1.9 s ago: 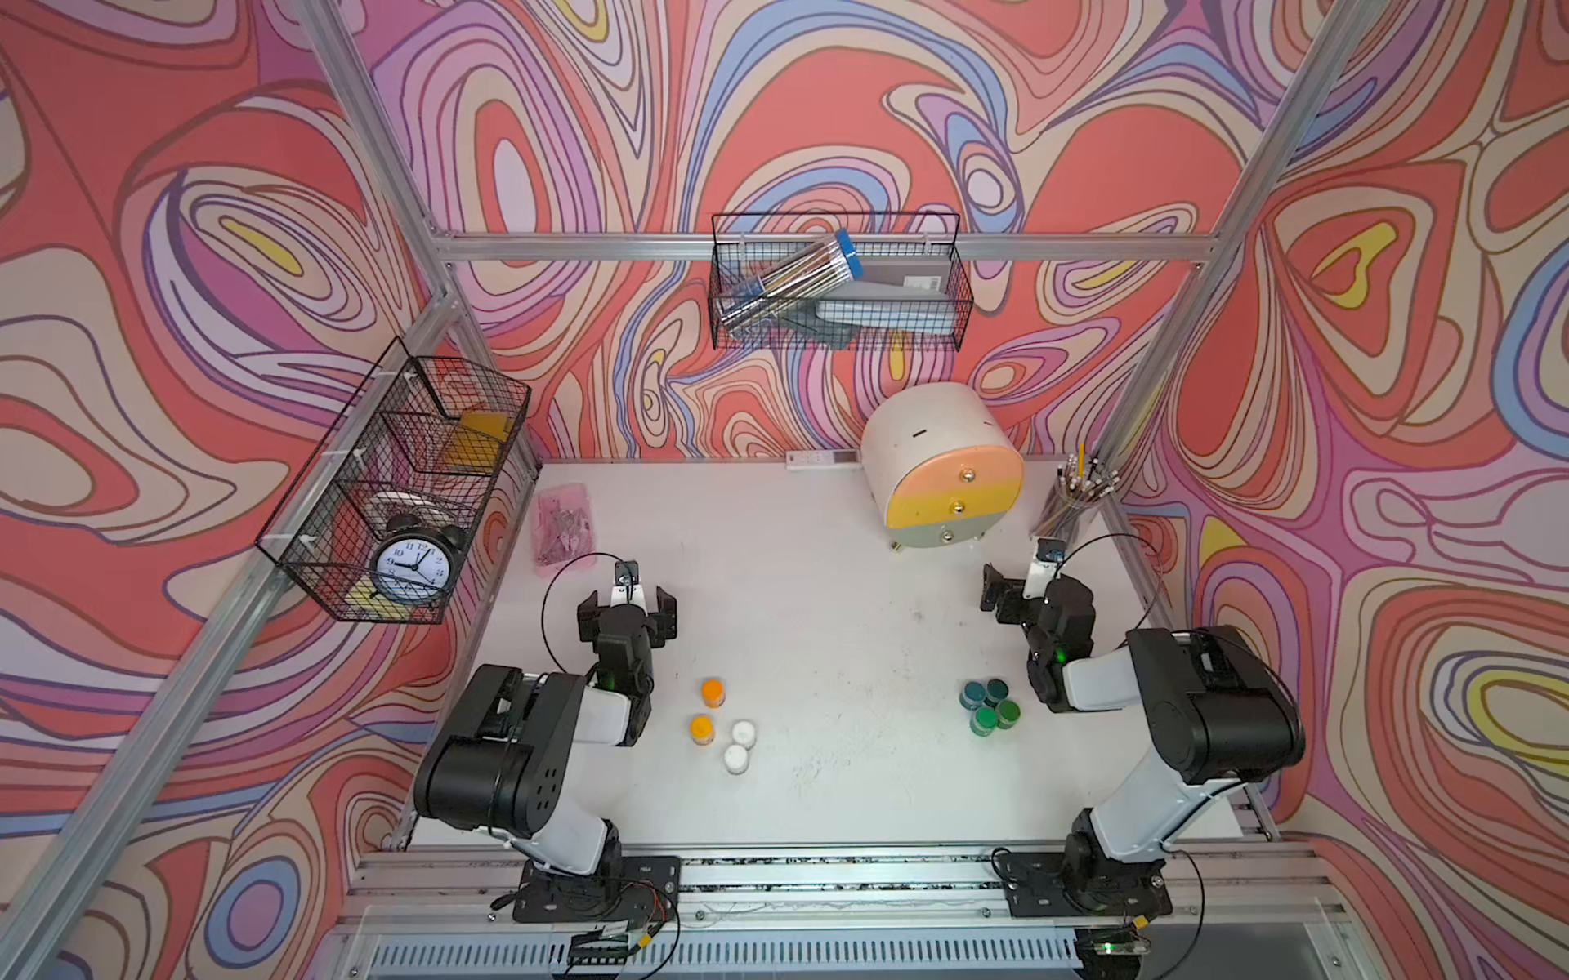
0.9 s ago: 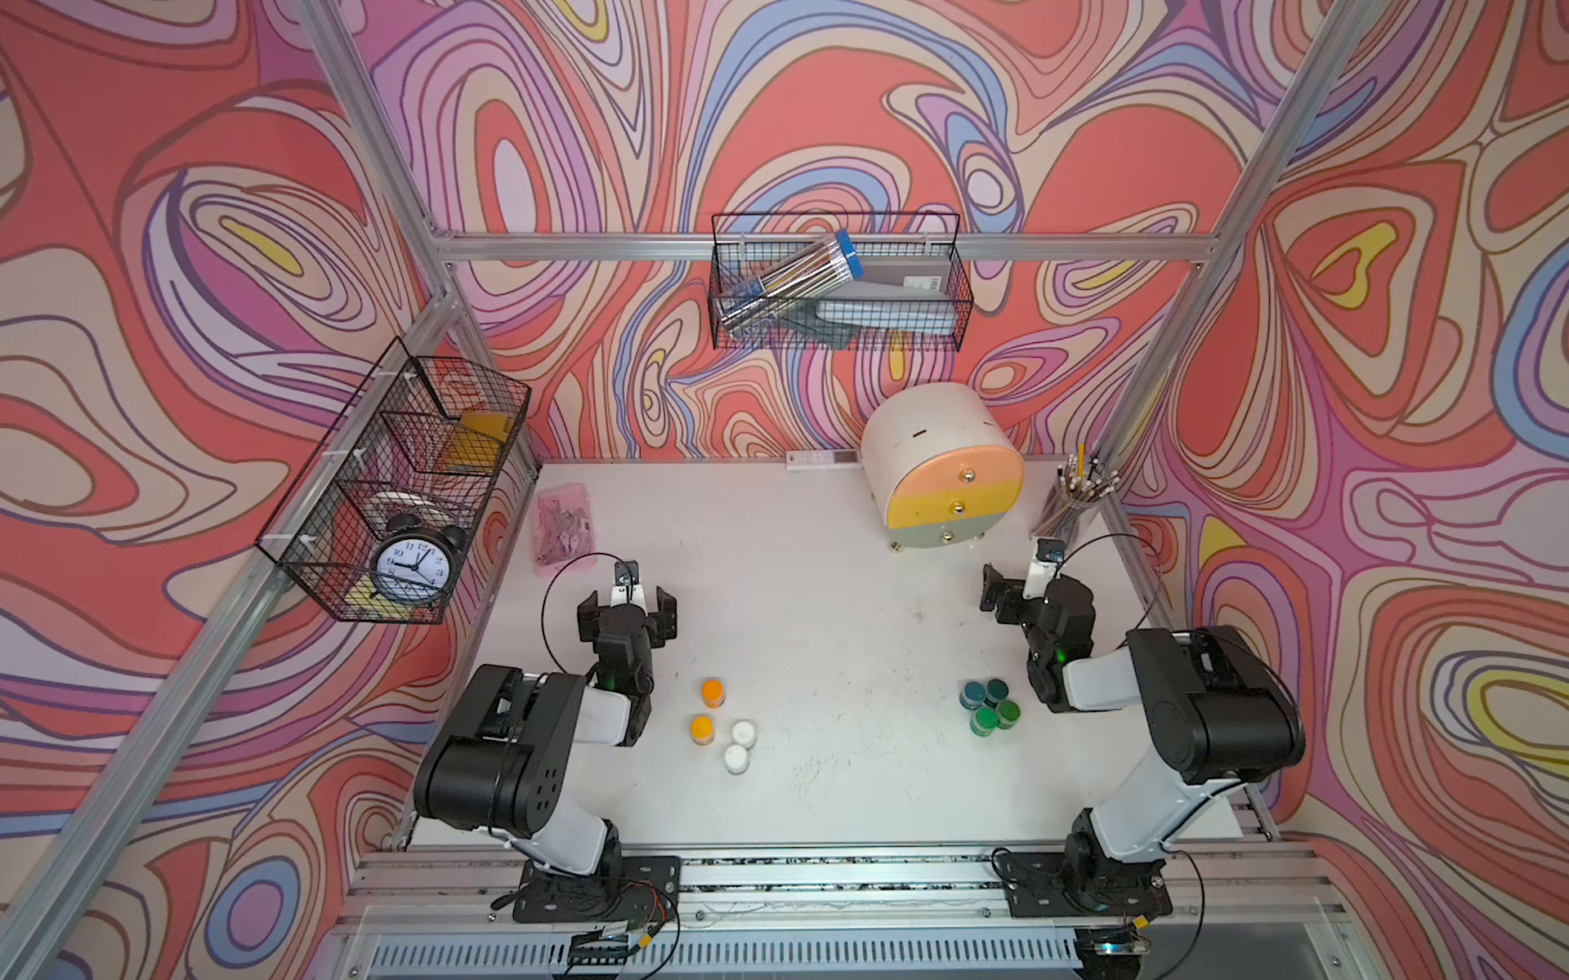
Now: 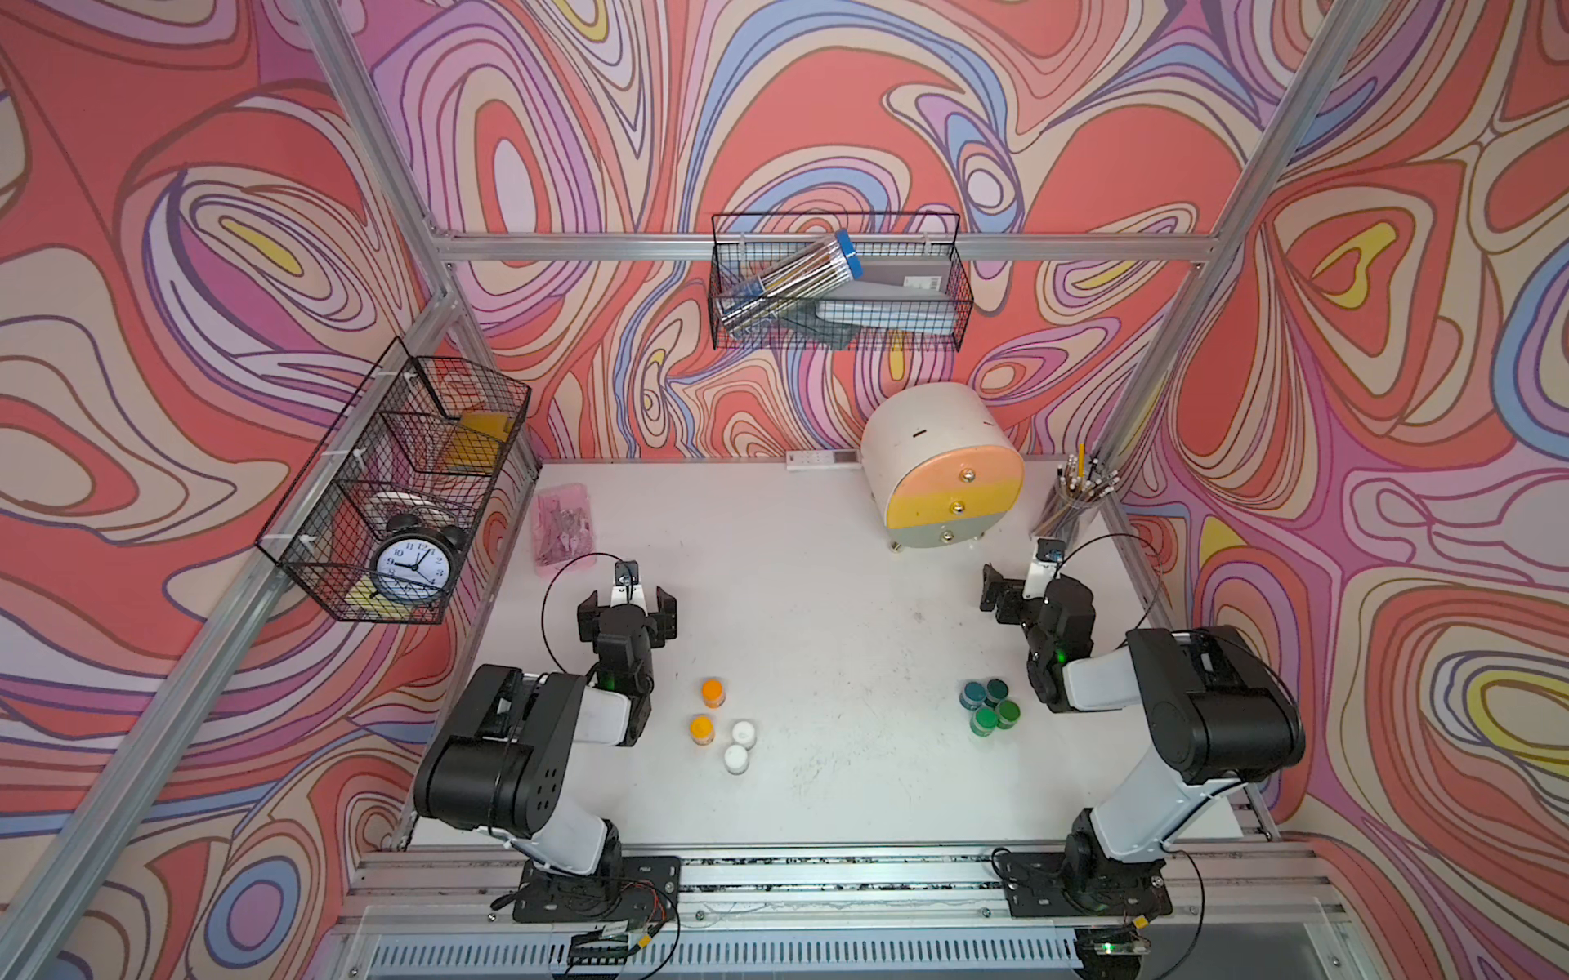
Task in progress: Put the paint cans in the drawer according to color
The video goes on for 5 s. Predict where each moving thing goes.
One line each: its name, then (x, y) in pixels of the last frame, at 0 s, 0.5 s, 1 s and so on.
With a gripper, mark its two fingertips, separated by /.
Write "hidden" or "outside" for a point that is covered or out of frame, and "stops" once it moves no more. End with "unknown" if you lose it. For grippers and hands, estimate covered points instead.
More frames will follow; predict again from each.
white drawer cabinet with orange and yellow drawers: (941, 465) (941, 465) (941, 465) (941, 465) (941, 465) (941, 465) (941, 465) (939, 465) (921, 472) (895, 492) (880, 505)
robot's left gripper: (597, 594)/(658, 590) (597, 594)/(657, 590) (580, 589)/(642, 579) (645, 592)/(696, 581) (722, 545)/(768, 534) (814, 519)/(855, 504) (855, 494)/(894, 476) (875, 457)/(909, 435) (860, 470)/(895, 446) (830, 492)/(867, 467) (811, 540)/(851, 519)
robot's right gripper: (987, 568)/(1044, 572) (987, 568)/(1044, 572) (987, 568)/(1044, 572) (991, 562)/(1049, 566) (1024, 427)/(1083, 447) (984, 415)/(1037, 428) (979, 416)/(1018, 432) (970, 417)/(1001, 435) (951, 421)/(983, 437) (913, 442)/(952, 455) (847, 476)/(885, 480)

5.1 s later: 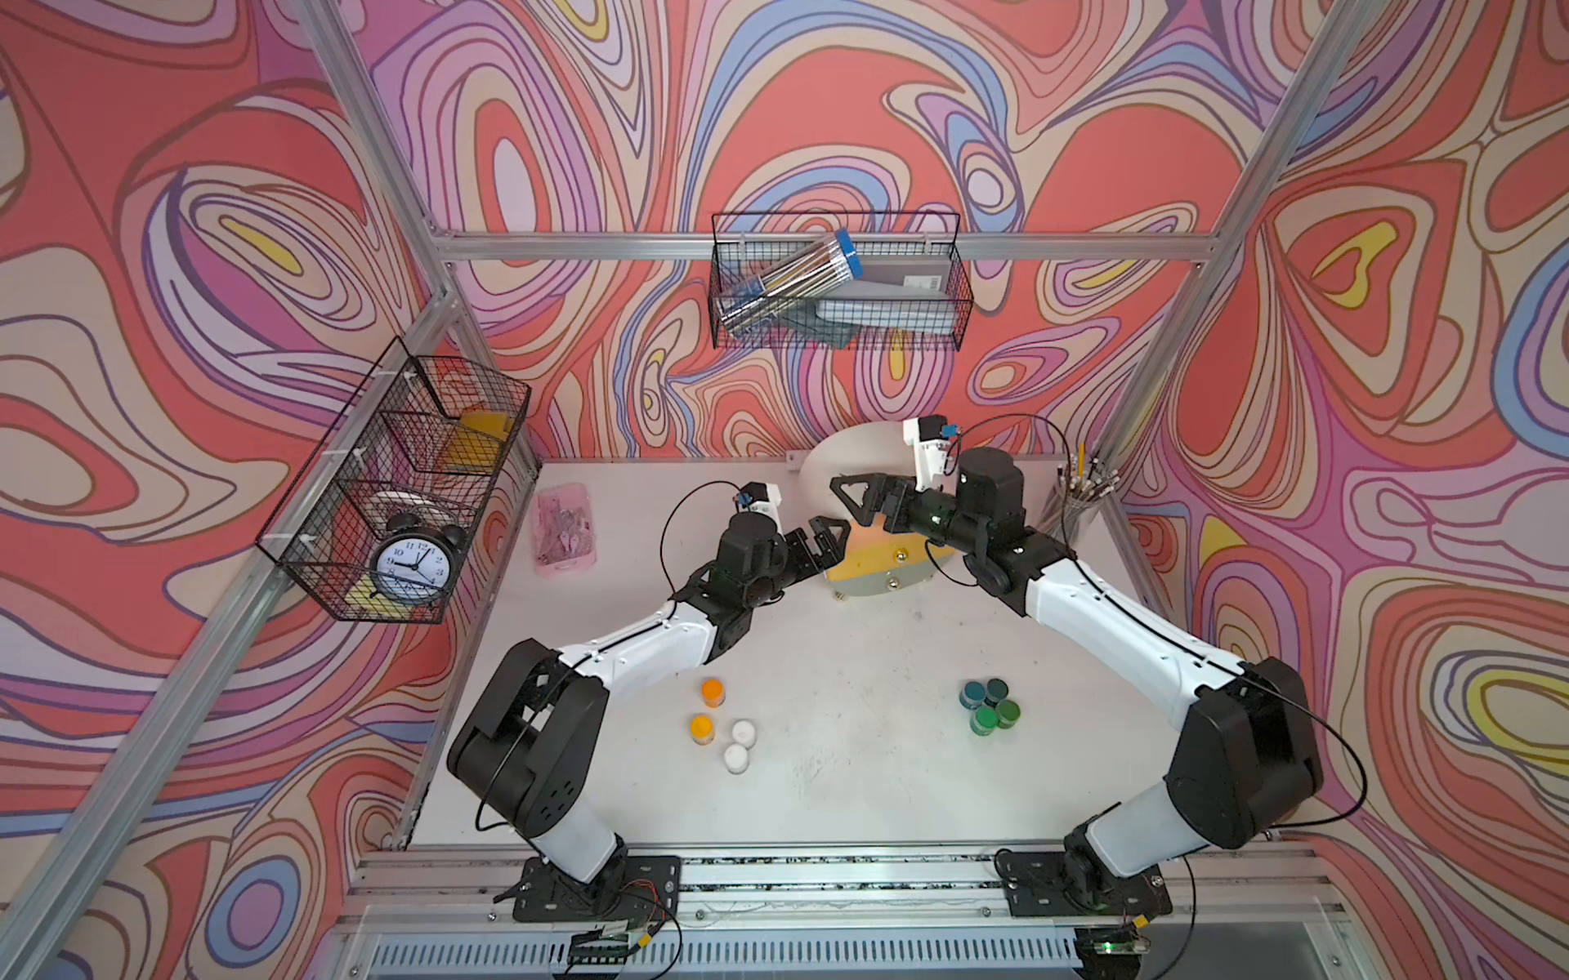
white drawer cabinet with orange and yellow drawers: (878, 507) (878, 507) (883, 507) (883, 507) (861, 528) stops
robot's left gripper: (807, 547)/(849, 528) (797, 552)/(846, 539) (807, 517)/(852, 503) (810, 516)/(854, 500) (783, 541)/(826, 524) (695, 554)/(755, 541) (688, 617)/(747, 610) (709, 638)/(762, 639) stops
robot's right gripper: (836, 484)/(874, 487) (873, 478)/(925, 480) (930, 475)/(972, 490) (919, 471)/(952, 487) (887, 501)/(924, 514) (913, 523)/(965, 526) (895, 596)/(919, 606) (864, 590)/(874, 604) (868, 569)/(874, 584) (859, 551)/(865, 565) (858, 558)/(865, 573)

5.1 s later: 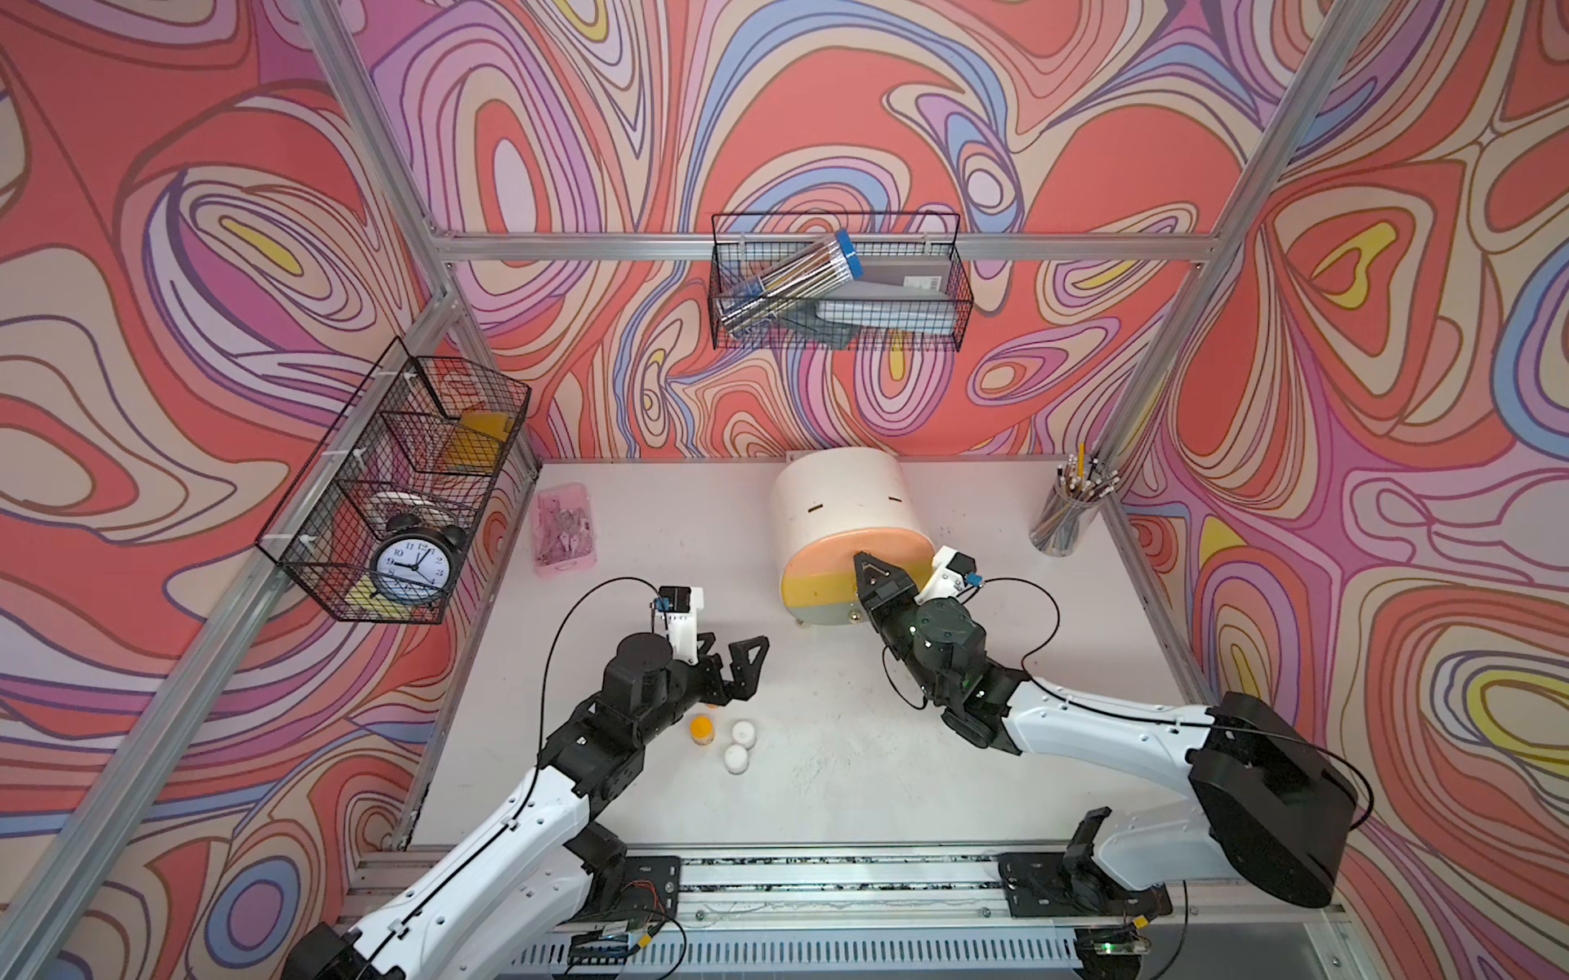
robot's left gripper: (714, 637)/(766, 642) (714, 637)/(766, 642) (713, 637)/(765, 643) (713, 638)/(765, 643) (711, 638)/(764, 643) (707, 637)/(761, 641) (704, 636)/(758, 640) (683, 660)/(735, 653) (669, 724)/(714, 714) (670, 736)/(708, 728) (684, 733)/(714, 726)
robot's right gripper: (859, 556)/(865, 570) (855, 554)/(861, 565) (862, 550)/(866, 559) (863, 552)/(866, 561) (870, 573)/(873, 581) (873, 598)/(877, 606) (875, 606)/(882, 620) (873, 627)/(908, 637) (871, 678)/(927, 652) (879, 717)/(917, 670) (881, 721)/(917, 671)

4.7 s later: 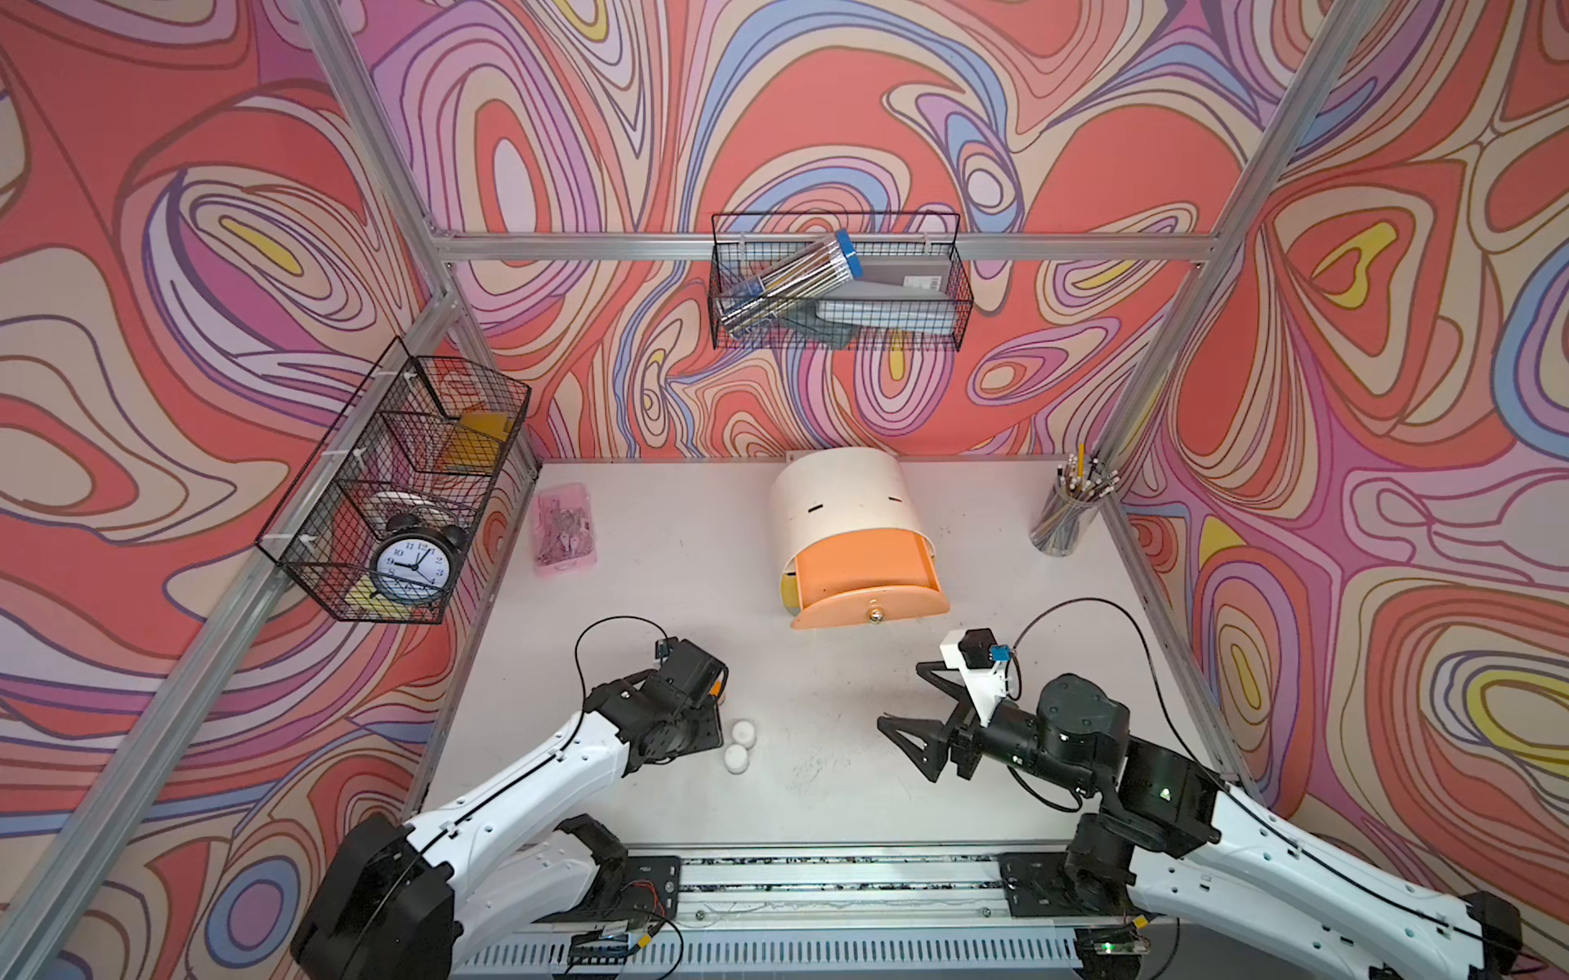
robot's left gripper: (676, 733)/(714, 725) (690, 730)/(707, 726) (714, 576)/(737, 573) (827, 548)/(850, 551) (825, 559)/(857, 565) (783, 545)/(829, 553) (675, 683)/(730, 686) (702, 689)/(746, 689) (708, 692)/(733, 692) (696, 670)/(720, 670) (759, 554)/(787, 558)
robot's right gripper: (881, 721)/(916, 671) (881, 720)/(917, 670) (888, 714)/(927, 665) (901, 704)/(943, 660) (903, 705)/(945, 661) (899, 706)/(941, 662) (863, 740)/(901, 689) (861, 741)/(899, 689) (868, 728)/(909, 677) (873, 721)/(917, 671) (927, 645)/(988, 610)

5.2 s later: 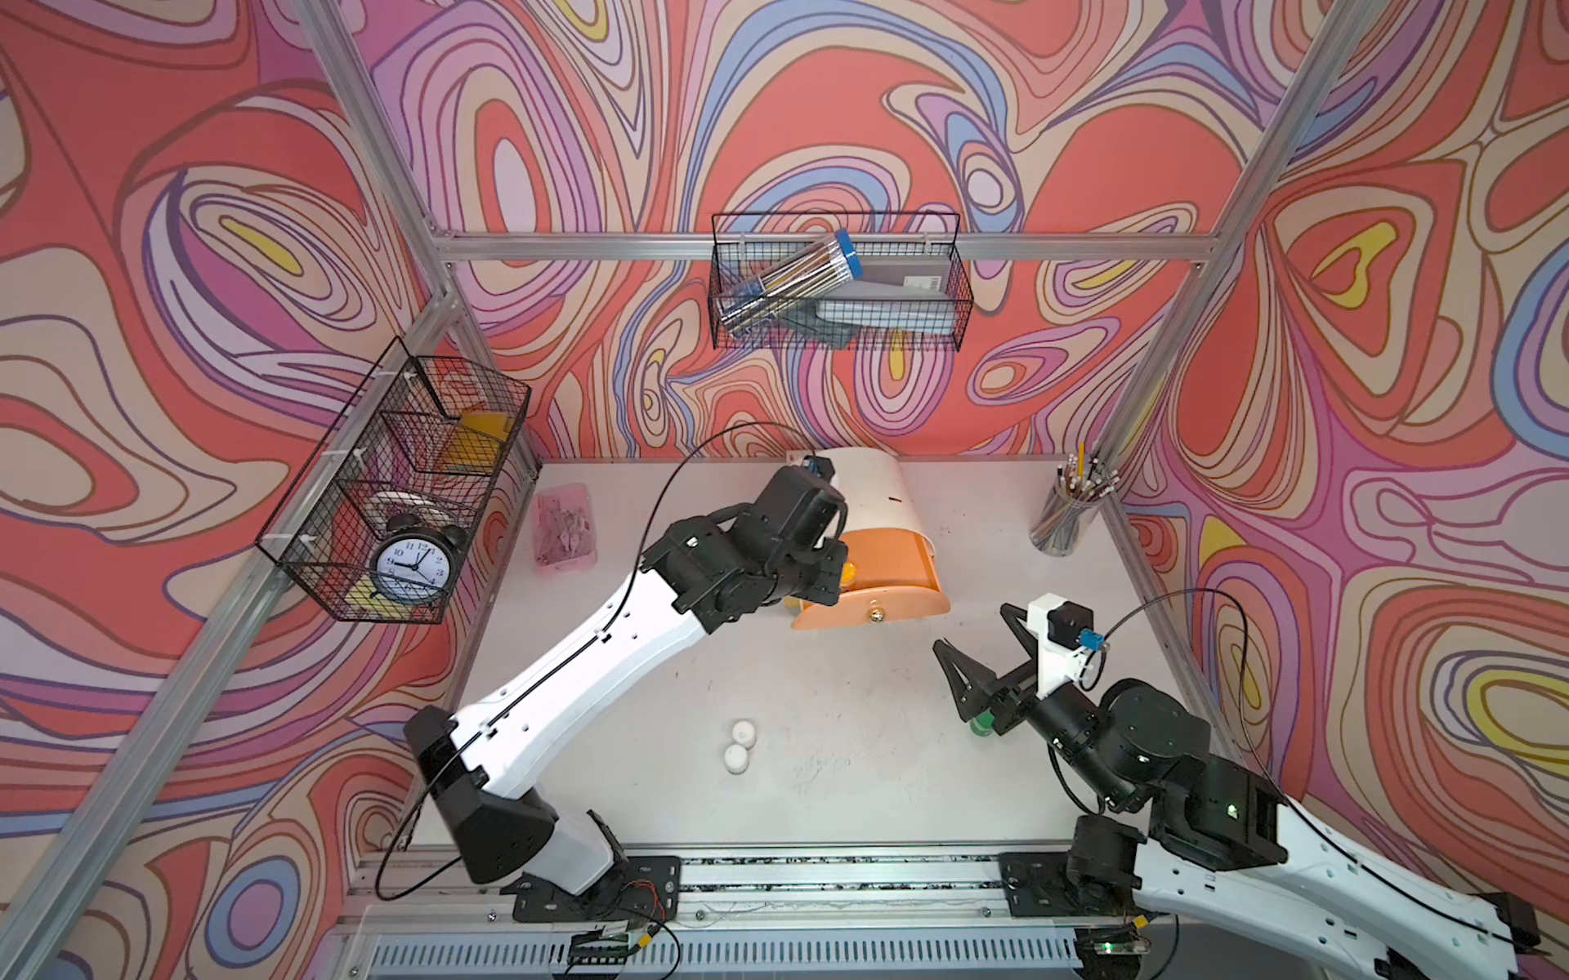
robot's left gripper: (814, 557)/(841, 564) (861, 564)/(887, 573) (859, 557)/(903, 570) (757, 559)/(819, 578) (727, 599)/(787, 620) (705, 624)/(766, 641) (709, 642)/(769, 657) (711, 645)/(771, 660) (724, 638)/(783, 656) stops
robot's right gripper: (938, 643)/(1000, 610) (942, 645)/(1004, 612) (933, 647)/(995, 615) (869, 651)/(929, 624) (842, 613)/(907, 597) (817, 568)/(884, 556) (801, 566)/(862, 556) (829, 578)/(883, 570) (868, 601)/(905, 604) (863, 596)/(873, 612) (852, 576)/(856, 591)

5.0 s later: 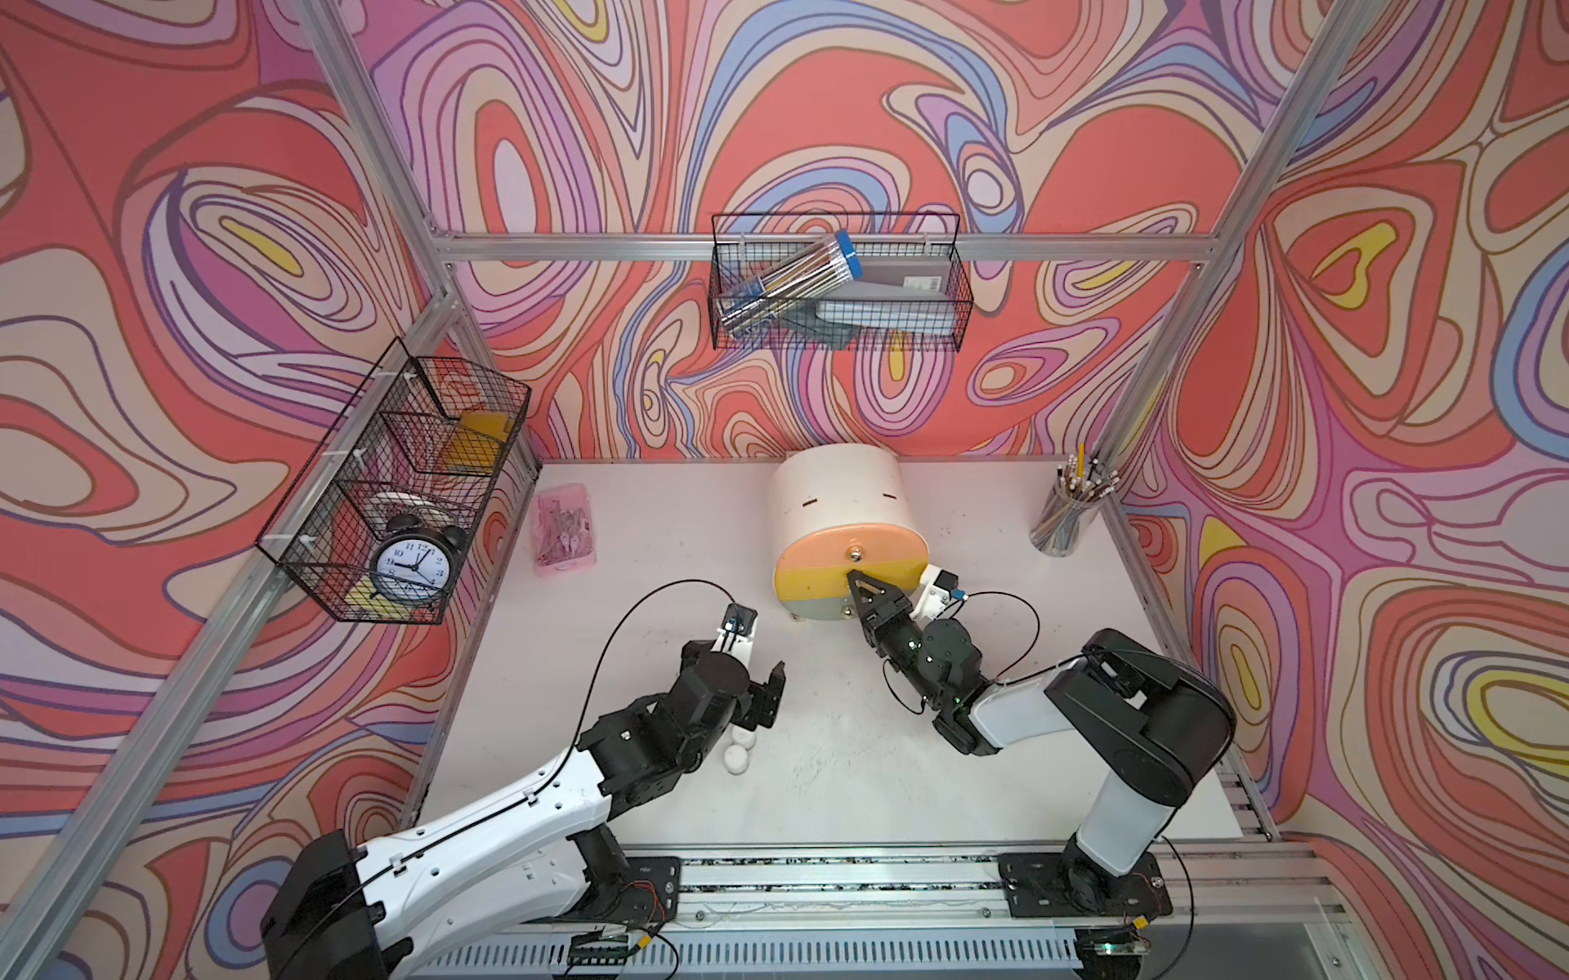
white drawer cabinet with orange and yellow drawers: (848, 529) (847, 526) (849, 532) (855, 548) (858, 556) (864, 559) (877, 565) (880, 566) (880, 570) stops
robot's left gripper: (725, 643)/(782, 665) (725, 643)/(782, 666) (725, 643)/(782, 666) (723, 641)/(780, 664) (750, 609)/(808, 631) (768, 602)/(825, 626) (783, 604)/(839, 629) (804, 577)/(862, 600) stops
robot's right gripper: (851, 574)/(855, 590) (845, 576)/(847, 585) (853, 585)/(855, 591) (862, 619)/(864, 625) (863, 630)/(867, 636) (875, 639)/(878, 645) (881, 648)/(885, 654) (879, 649)/(883, 655) (881, 656)/(885, 661) (881, 667)/(885, 673) (882, 679)/(888, 688)

